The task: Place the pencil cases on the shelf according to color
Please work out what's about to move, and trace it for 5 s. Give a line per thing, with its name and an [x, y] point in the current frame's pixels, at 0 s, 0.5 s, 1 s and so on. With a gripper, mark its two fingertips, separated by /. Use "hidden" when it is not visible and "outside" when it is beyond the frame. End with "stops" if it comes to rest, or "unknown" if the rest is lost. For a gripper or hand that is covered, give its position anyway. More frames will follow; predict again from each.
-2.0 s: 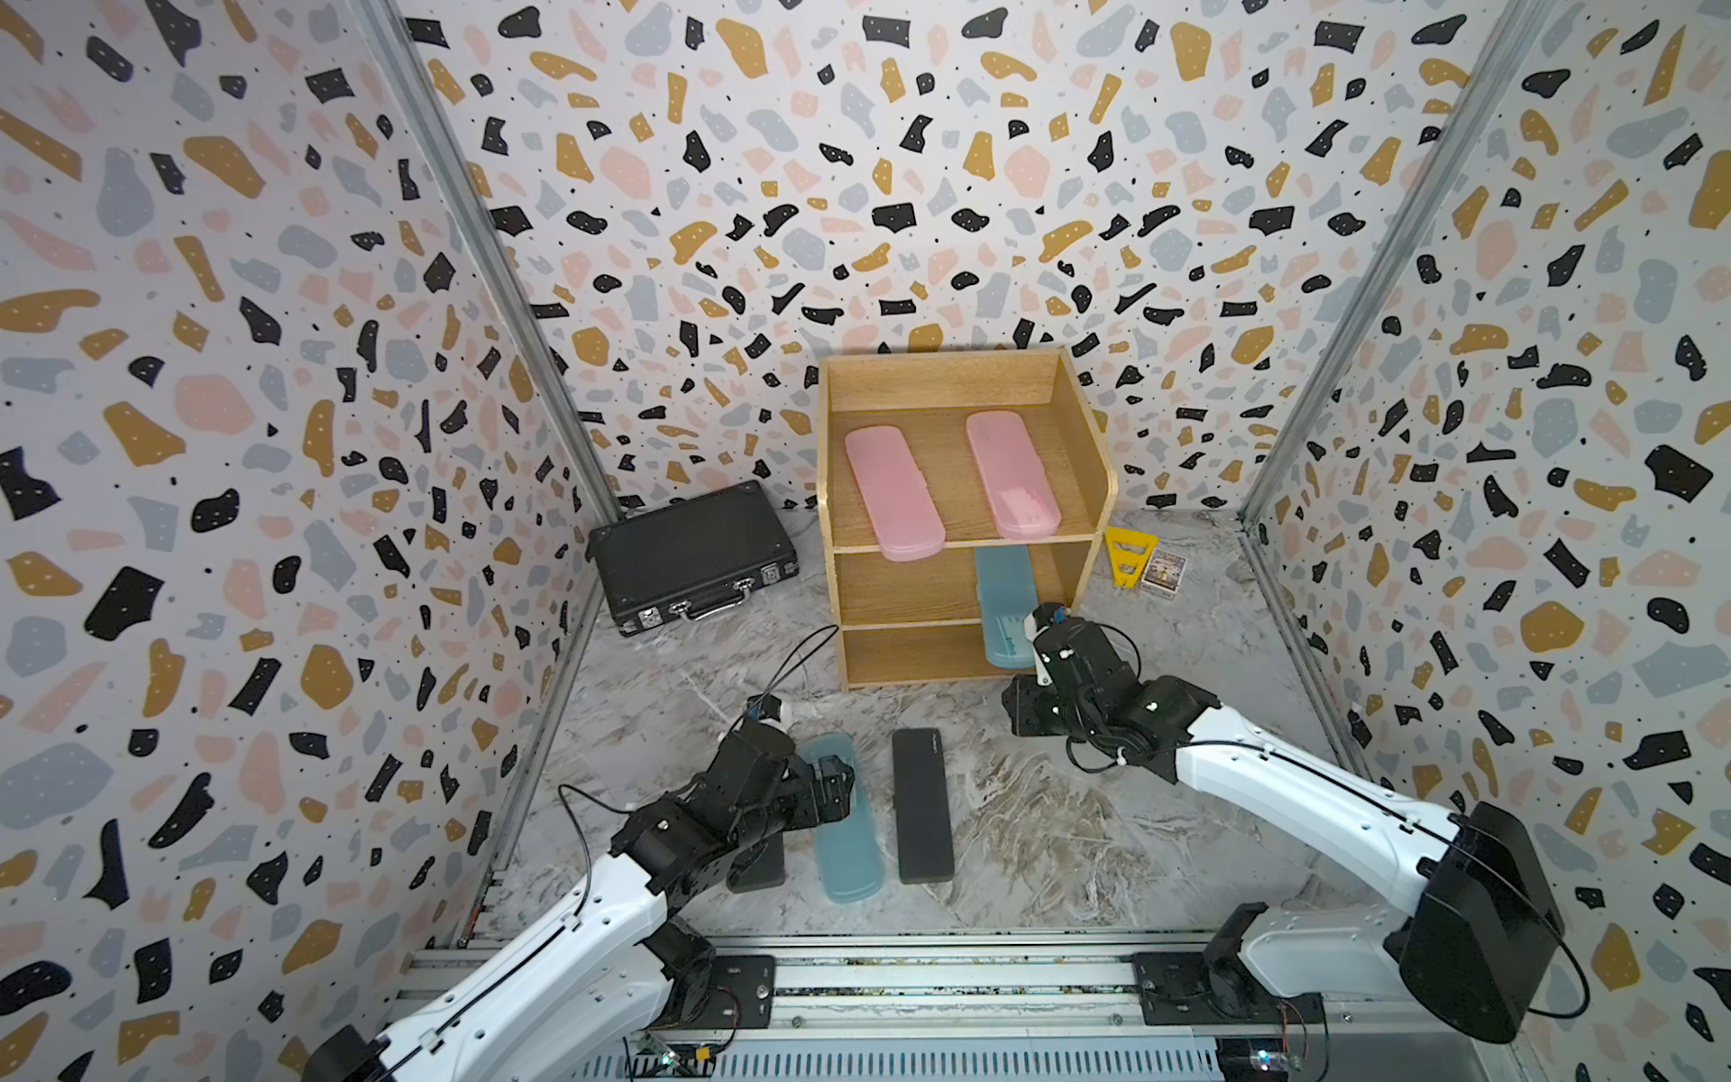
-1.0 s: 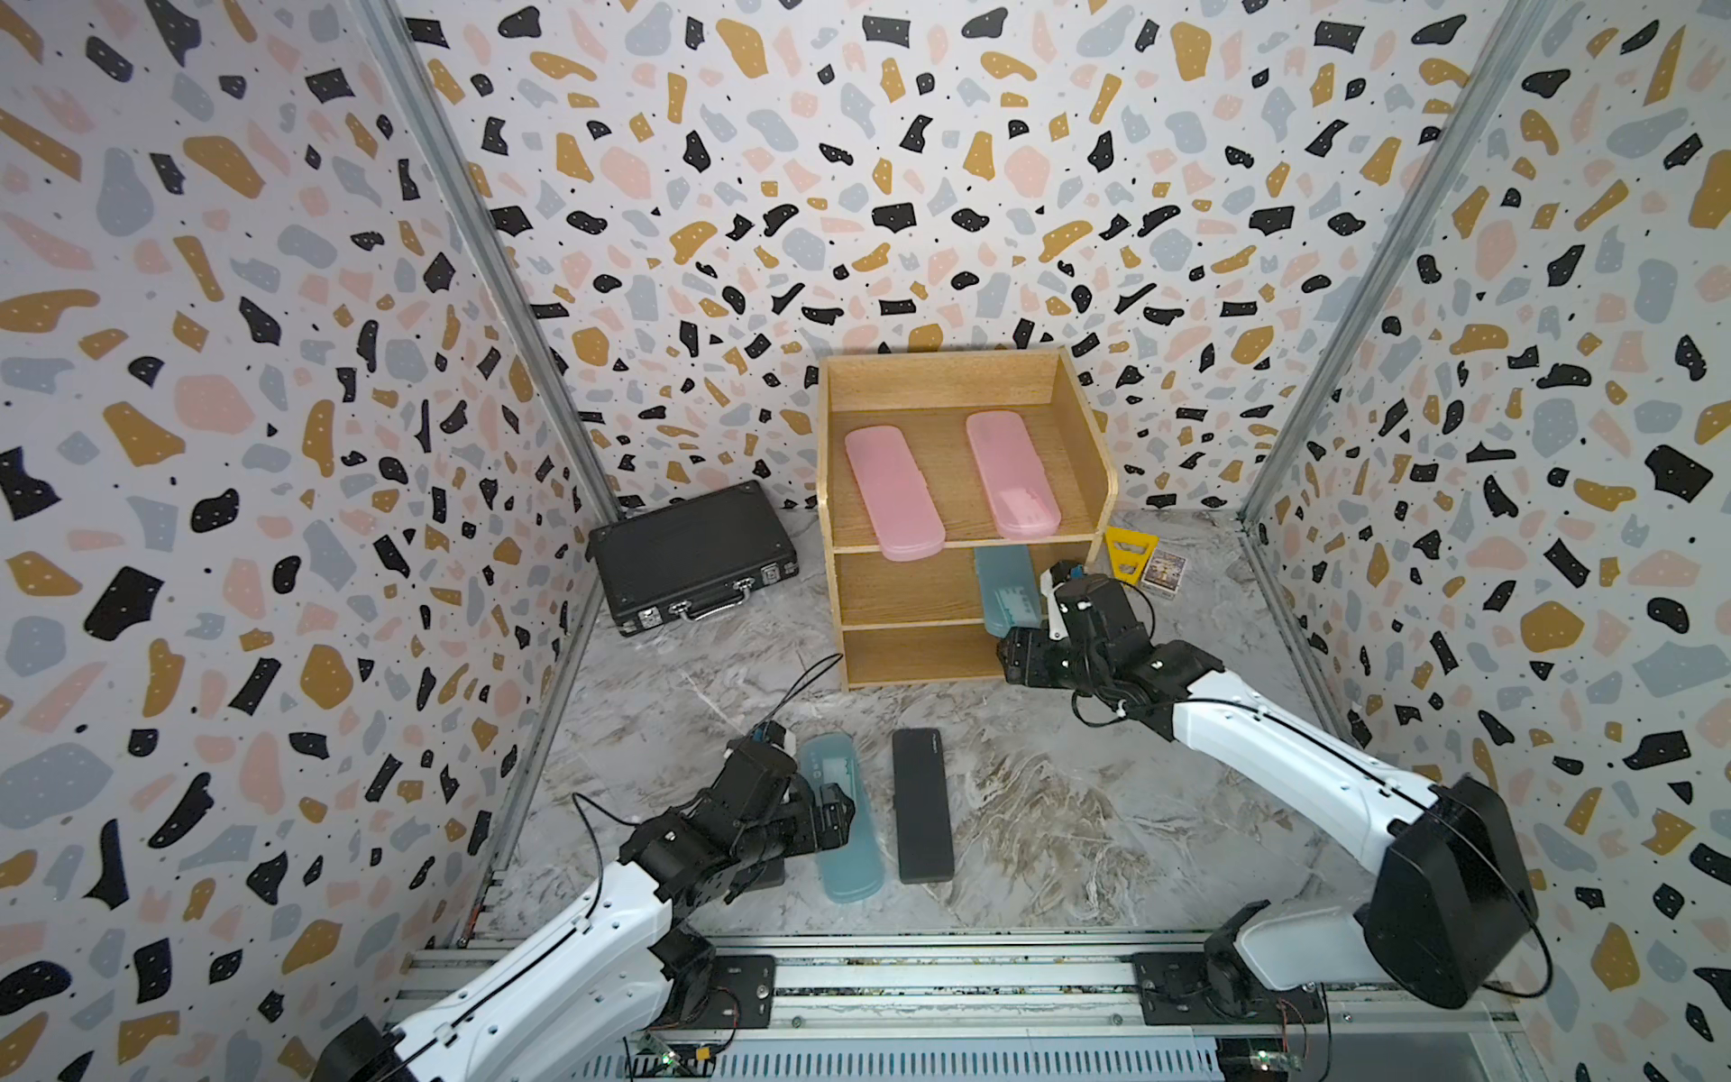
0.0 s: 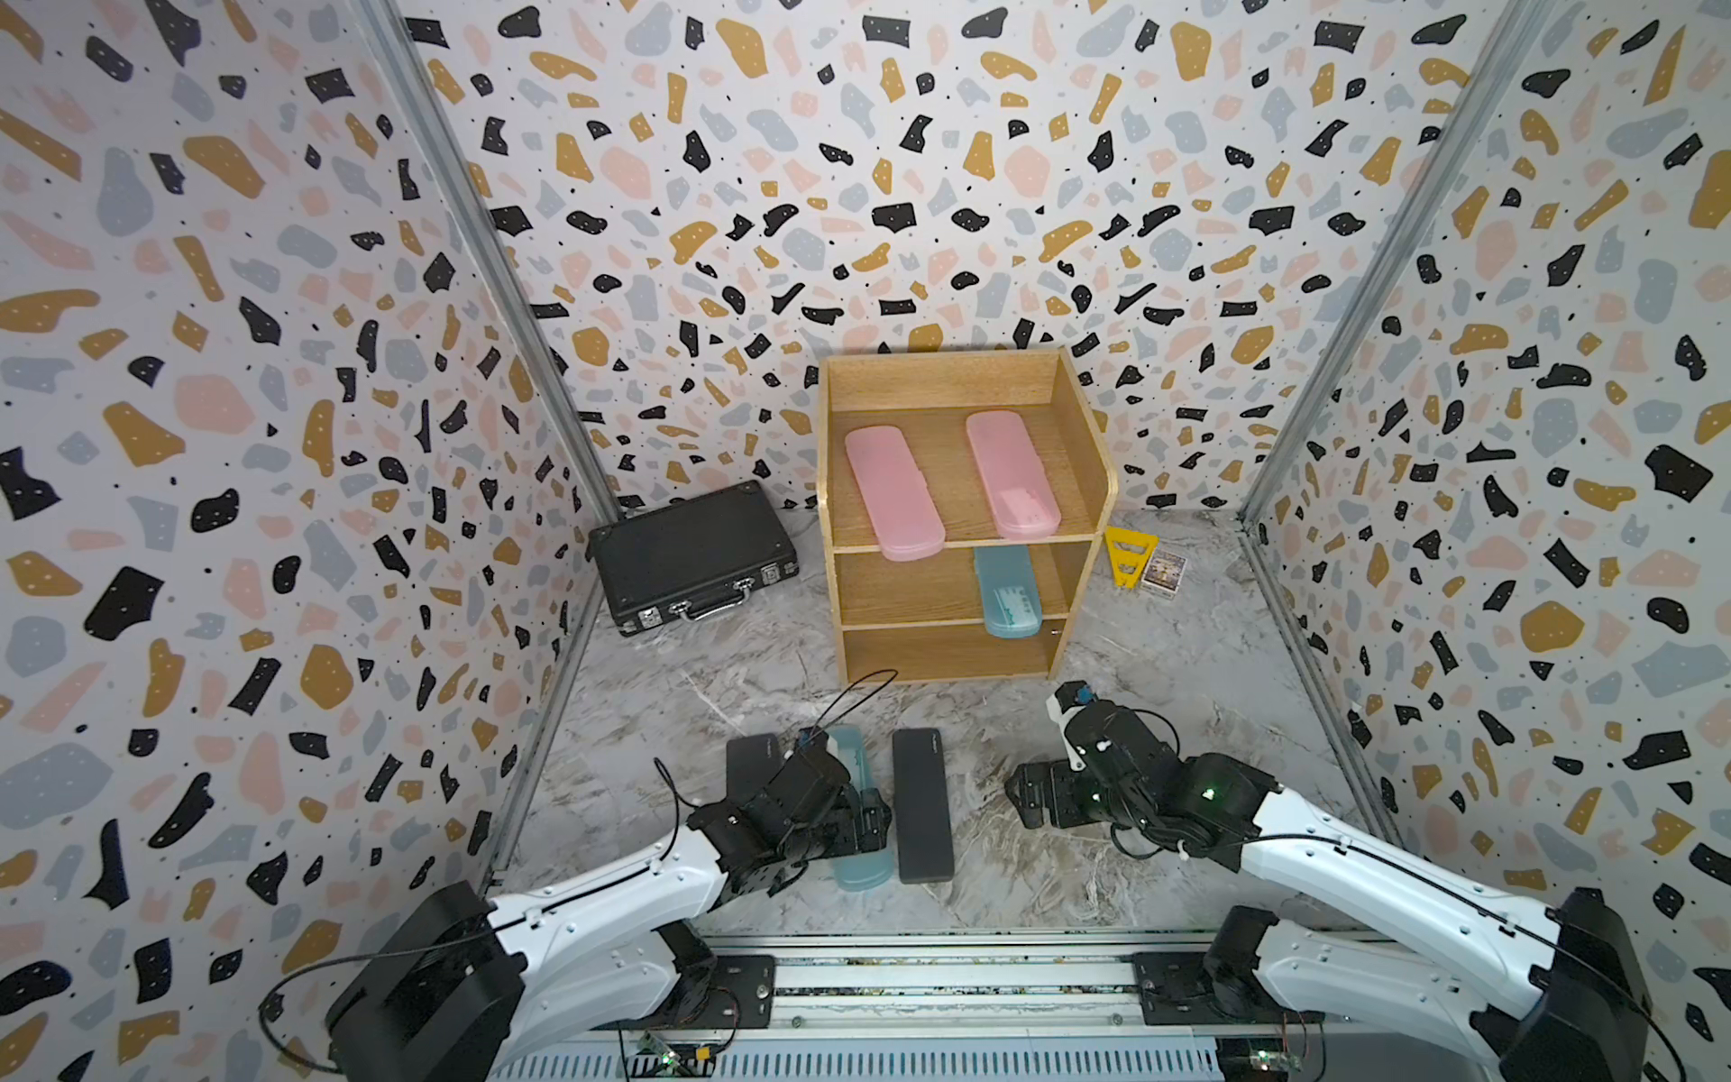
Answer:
teal pencil case: [855, 806] [850, 804] [849, 803] [849, 803] [849, 803] [849, 803] [850, 804] [858, 803] [862, 783] [891, 760] [920, 722]
robot's left gripper: [830, 824]/[891, 811] [757, 798]/[825, 781] [709, 798]/[776, 768] [698, 794]/[764, 760] [697, 795]/[763, 761] [701, 798]/[766, 764] stops
robot's right gripper: [1007, 790]/[1071, 770] [945, 817]/[1009, 782] [845, 862]/[911, 818] [822, 878]/[886, 833] [828, 886]/[890, 842] [830, 882]/[889, 843] [837, 877]/[886, 846] [853, 877]/[901, 844] [852, 857]/[902, 822] [892, 838]/[944, 802] [920, 804]/[973, 770]

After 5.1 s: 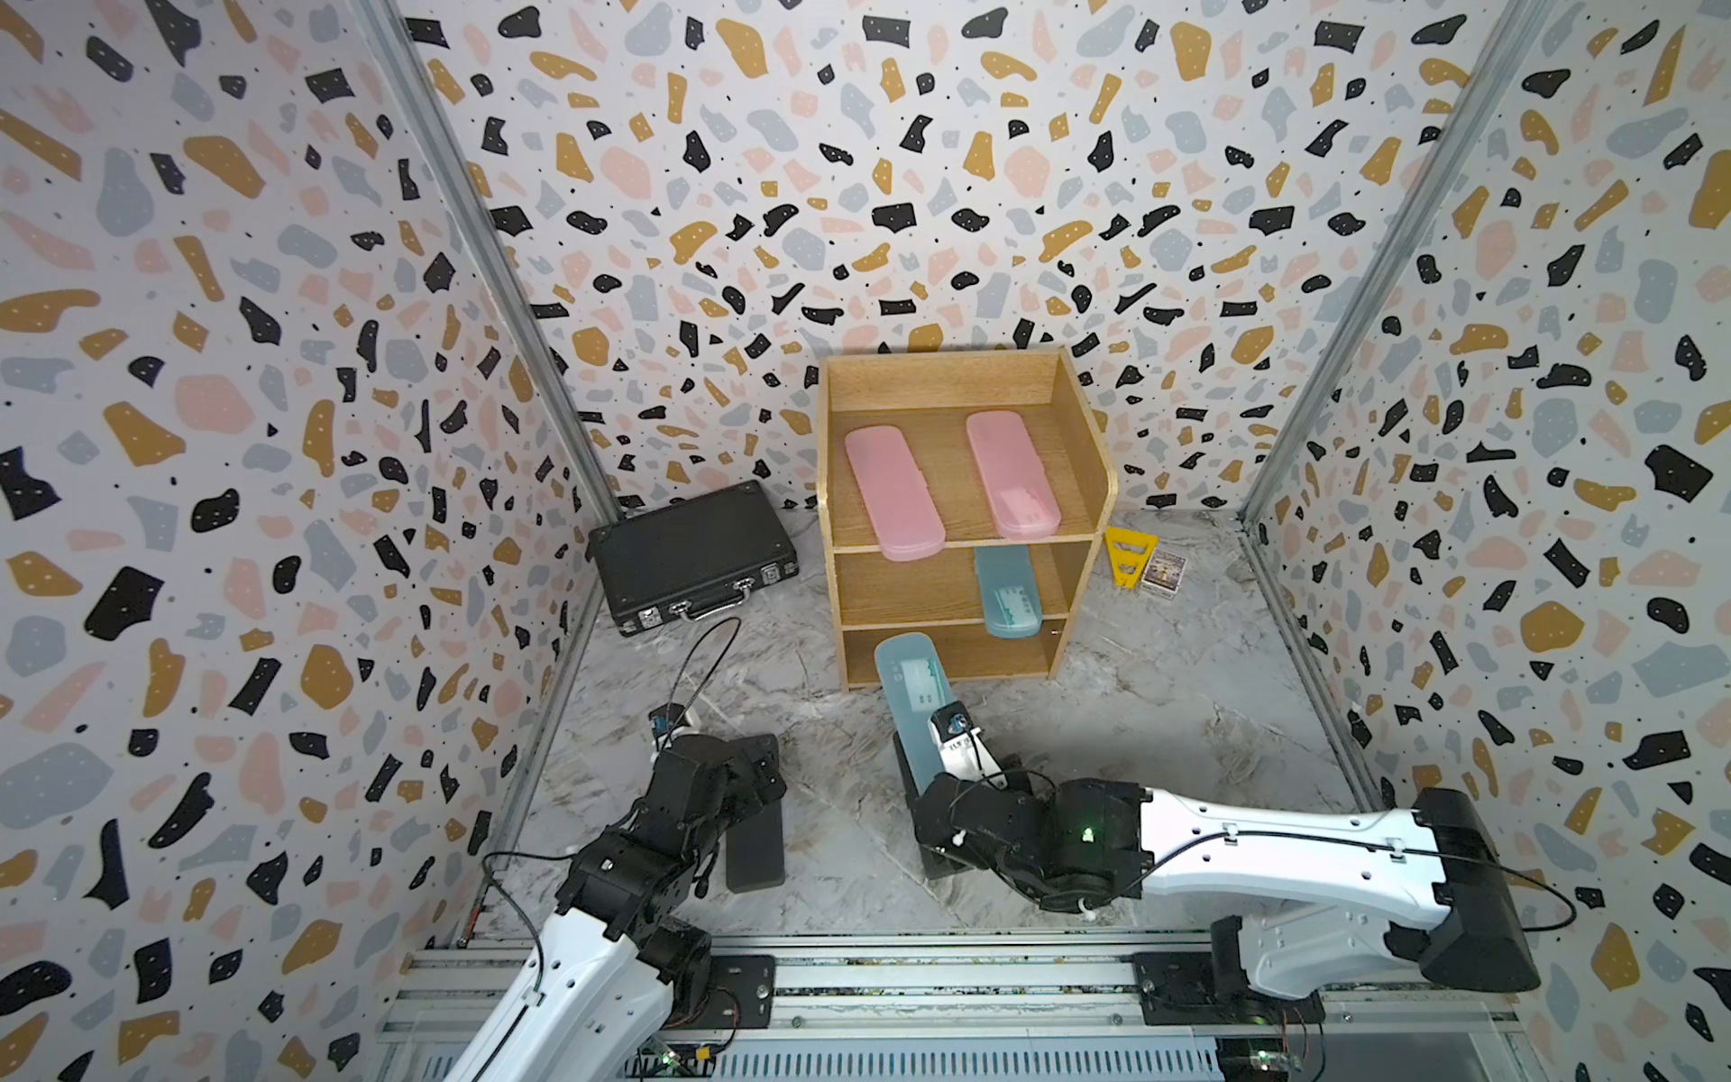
teal pencil case: [925, 714] [922, 664] [908, 623] [901, 589] stops
robot's right gripper: [926, 792]/[979, 759] [917, 725]/[970, 698] [901, 674]/[952, 652] [888, 650]/[940, 632] [883, 644]/[939, 624] [888, 633]/[953, 612] [899, 650]/[962, 628] [868, 639]/[923, 618] [880, 669]/[939, 646] [893, 694]/[940, 675] [908, 702]/[929, 693]

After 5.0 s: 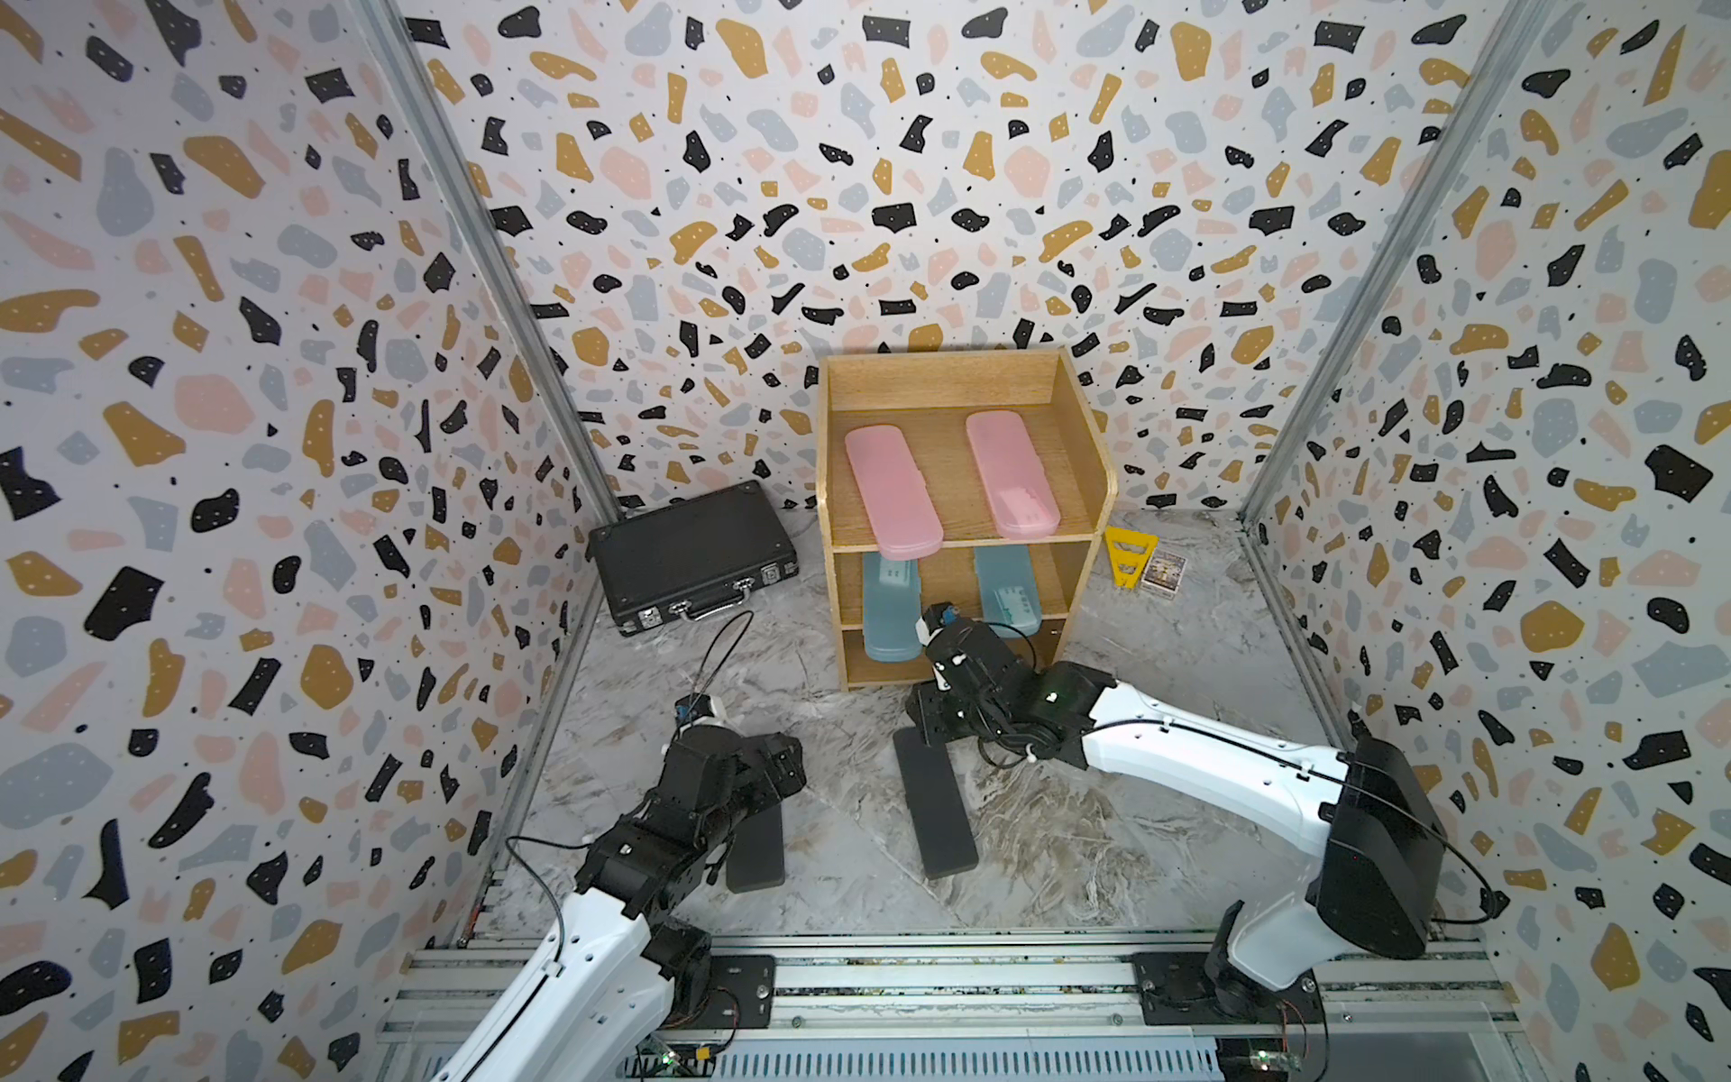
black pencil case: [755, 811] [755, 811] [755, 811] [755, 811] [755, 811] [755, 811] [777, 805] [814, 797] [822, 795] stops
robot's left gripper: [739, 774]/[798, 745] [745, 779]/[804, 749] [746, 777]/[805, 749] [748, 780]/[808, 752] [756, 792]/[815, 765] [724, 819]/[789, 789] [757, 815]/[824, 796] [798, 802]/[863, 784] [790, 788]/[856, 769] [800, 801]/[866, 786] [806, 784]/[872, 770]
robot's right gripper: [906, 701]/[926, 692] [894, 672]/[911, 668] [890, 663]/[906, 659] [875, 656]/[907, 649] [901, 730]/[963, 707] [937, 818]/[997, 790] [934, 830]/[995, 801] [922, 836]/[983, 804] [914, 840]/[976, 810] [972, 852]/[1036, 826] [993, 852]/[1053, 818]

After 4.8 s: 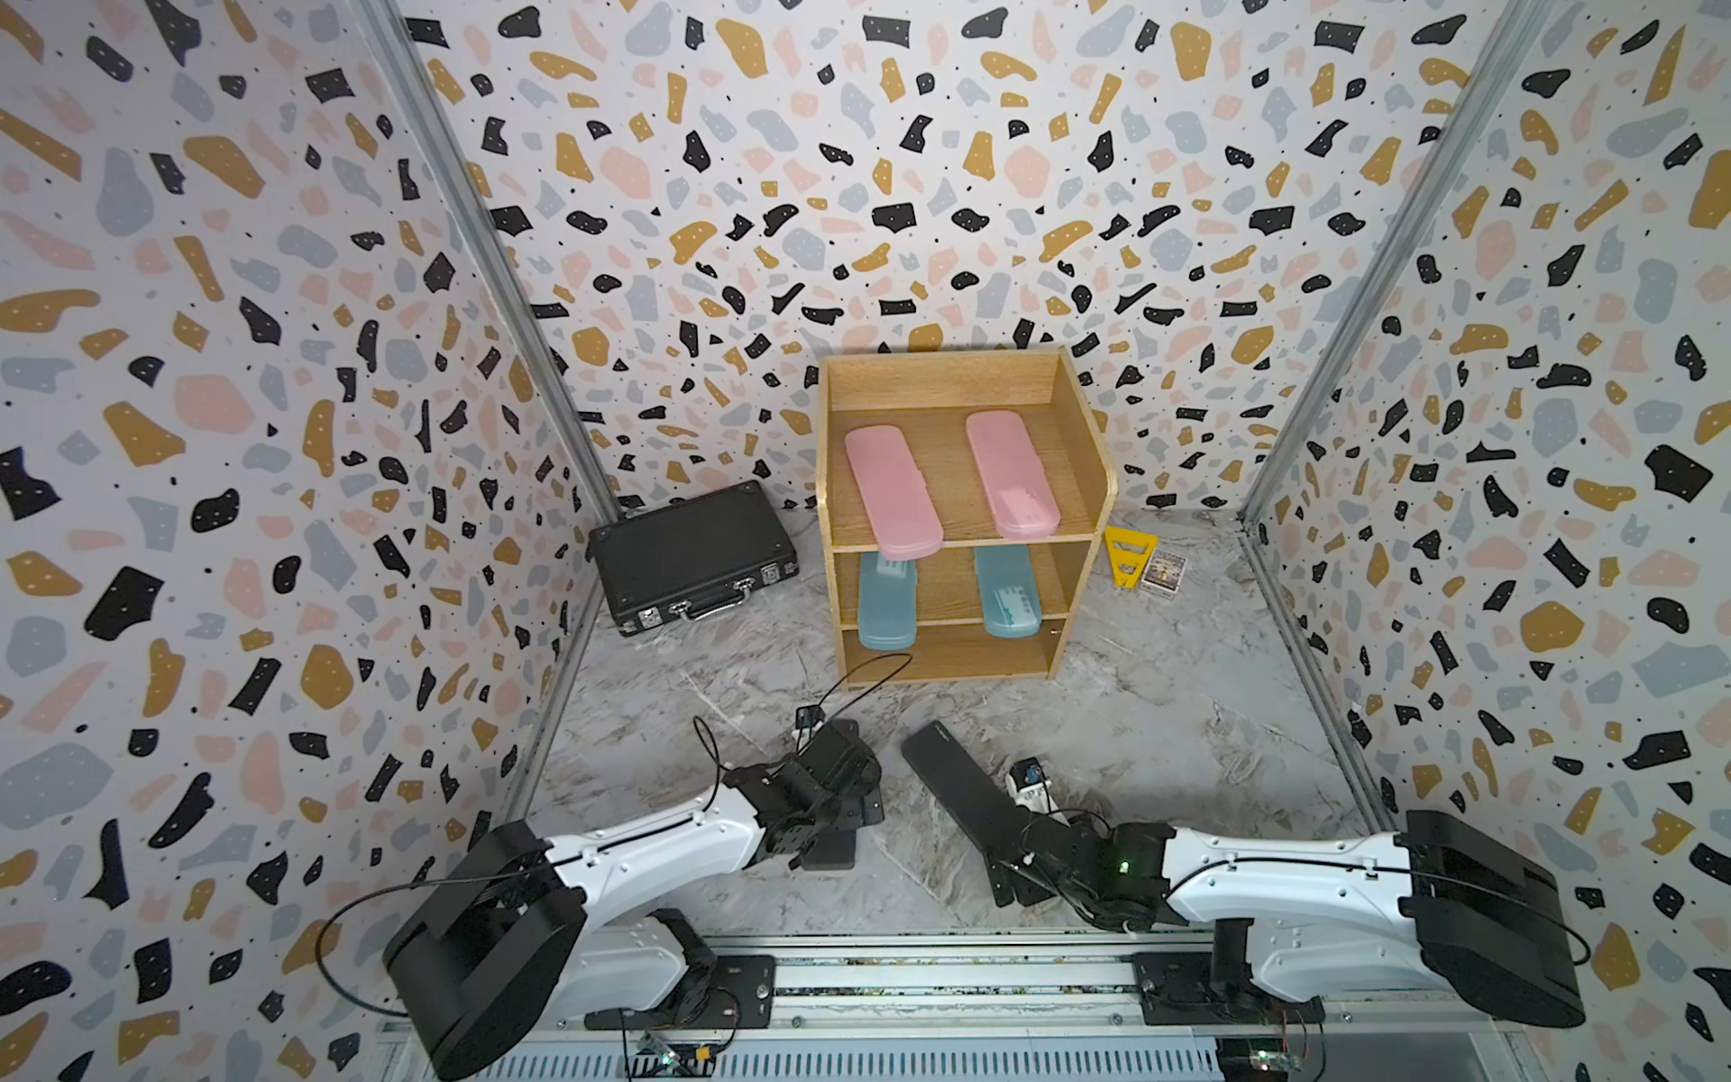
black pencil case: [966, 790] [966, 790] [966, 785] [978, 780] [1001, 764] [1028, 733] [1009, 692] [1001, 665] stops
robot's left gripper: [808, 800]/[874, 787] [789, 780]/[857, 765] [769, 784]/[839, 768] [769, 784]/[838, 768] [765, 787]/[834, 770] [766, 789]/[834, 772] [776, 785]/[843, 769] [789, 783]/[856, 768] [790, 782]/[856, 767] [788, 786]/[855, 773] [821, 803]/[885, 795]
robot's right gripper: [989, 856]/[1052, 824] [986, 855]/[1043, 816] [978, 840]/[1026, 807] [984, 830]/[1028, 806] [1006, 810]/[1053, 791] [1026, 773]/[1075, 763] [1002, 723]/[1049, 720] [985, 700]/[1033, 698] [981, 696]/[1038, 695] [1019, 729]/[1074, 727] [1044, 786]/[1104, 781]

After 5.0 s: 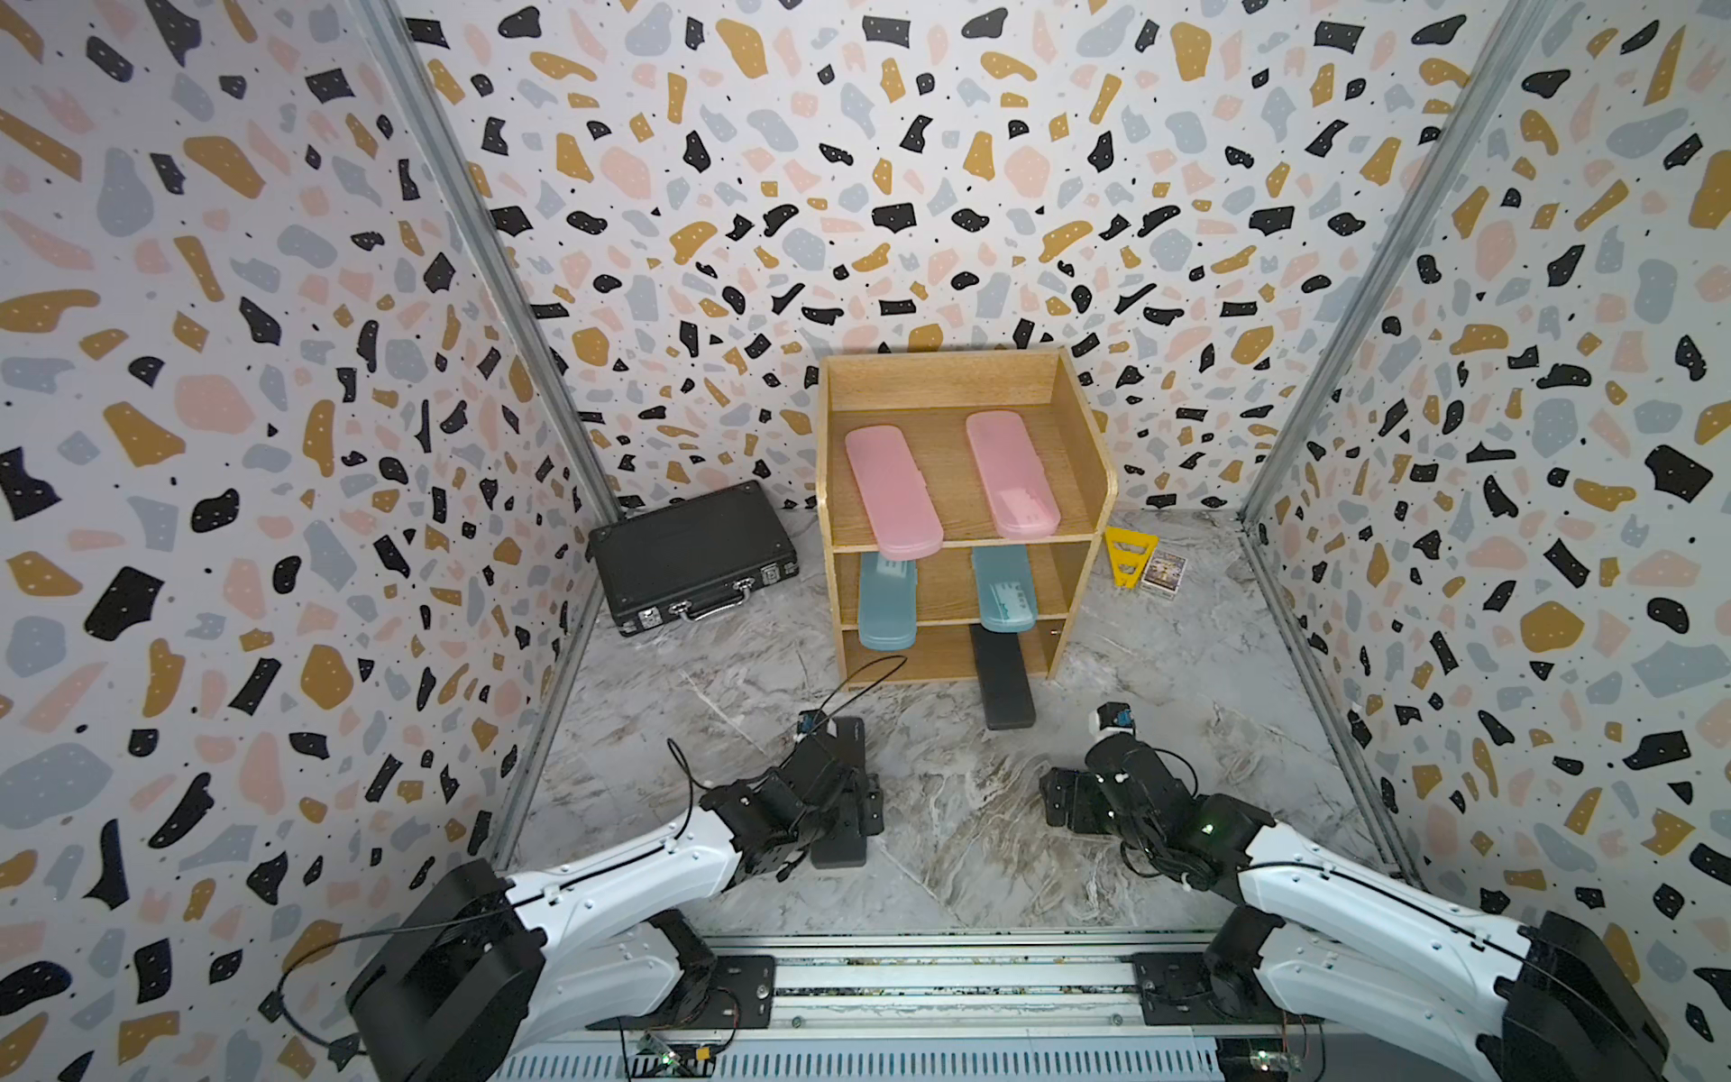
black pencil case: [838, 790] [876, 782] [876, 782] [876, 782] [876, 782] [876, 782] [887, 781] [912, 778] [927, 760] [915, 721] [898, 695]
robot's left gripper: [821, 803]/[885, 795] [855, 793]/[919, 787] [789, 772]/[859, 761] [722, 791]/[791, 763] [716, 794]/[783, 765] [716, 794]/[783, 764] [718, 794]/[785, 765] [717, 798]/[784, 769] [720, 799]/[786, 769] stops
robot's right gripper: [1044, 786]/[1104, 781] [1046, 809]/[1110, 800] [993, 821]/[1056, 797] [901, 818]/[965, 787] [853, 837]/[915, 802] [853, 848]/[916, 813] [866, 843]/[920, 814] [902, 842]/[946, 820] [914, 825]/[959, 803] [902, 765]/[948, 750] [884, 751]/[928, 737]

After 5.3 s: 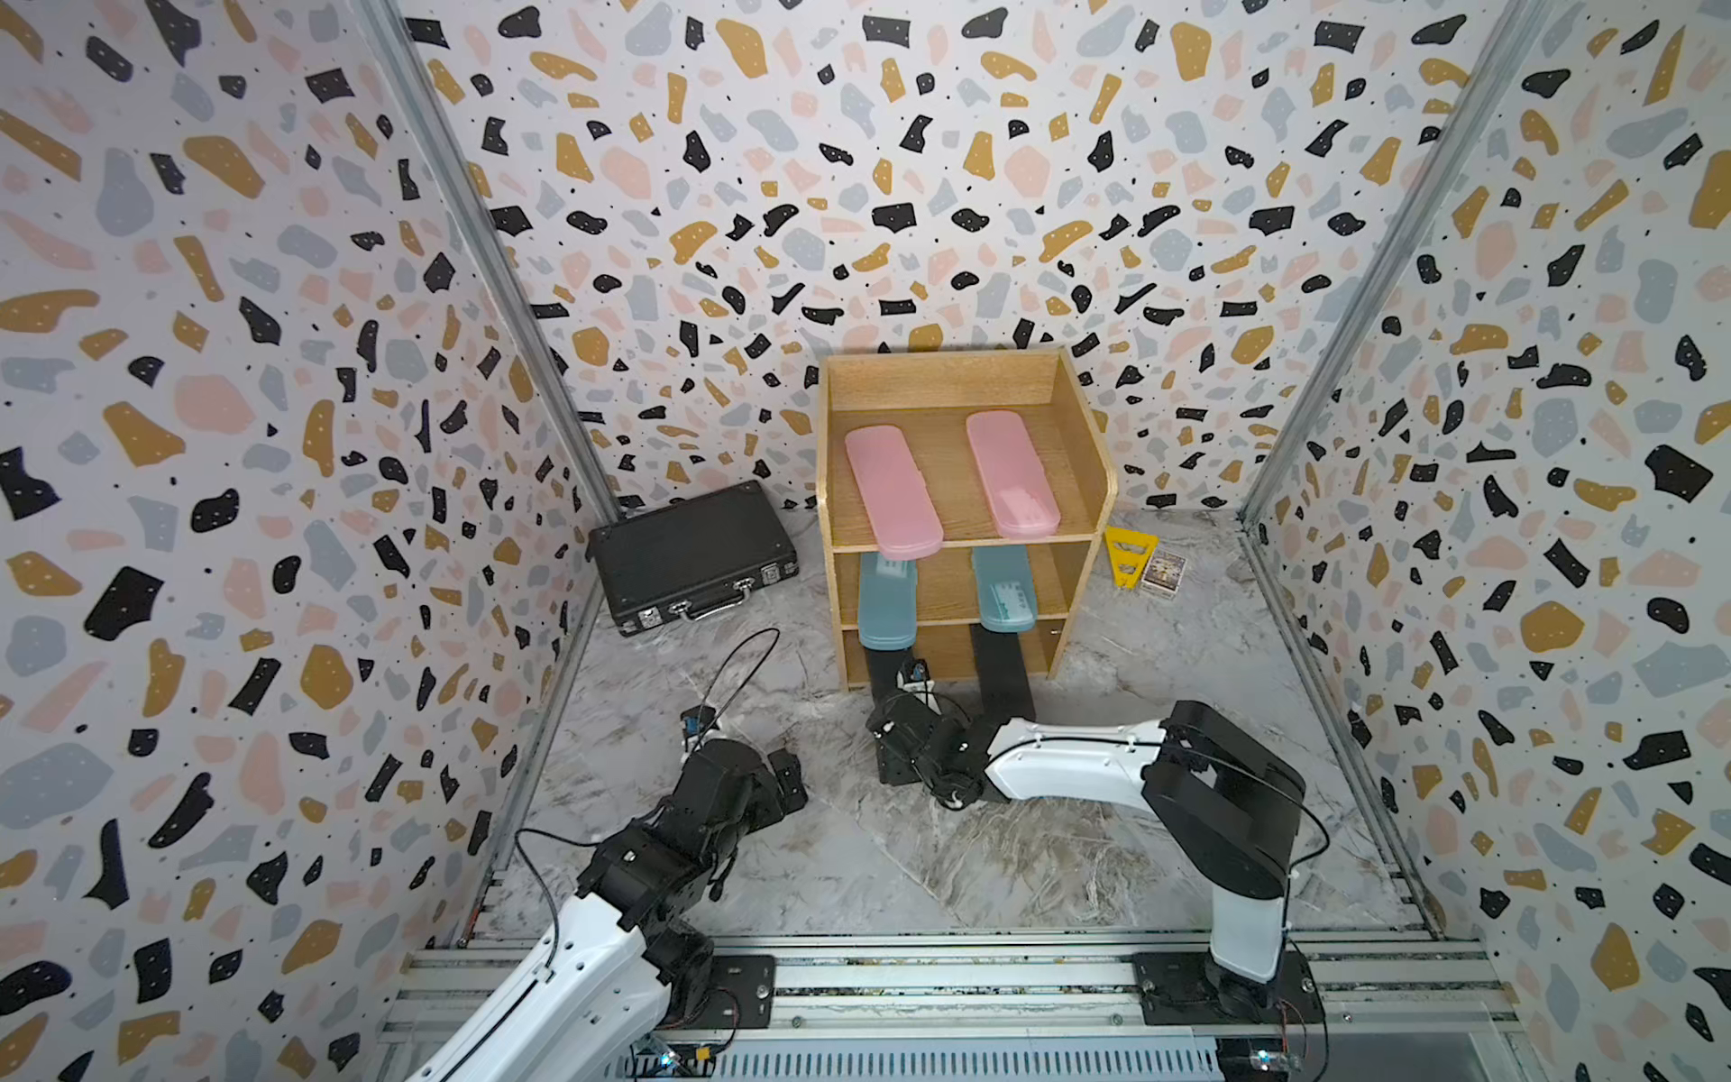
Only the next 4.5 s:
robot's right gripper: [884, 742]/[928, 730] [882, 734]/[927, 722] [876, 732]/[934, 718] [898, 762]/[953, 744] [919, 788]/[934, 783] [913, 768]/[925, 764] [895, 750]/[908, 746] [896, 724]/[908, 721] stops

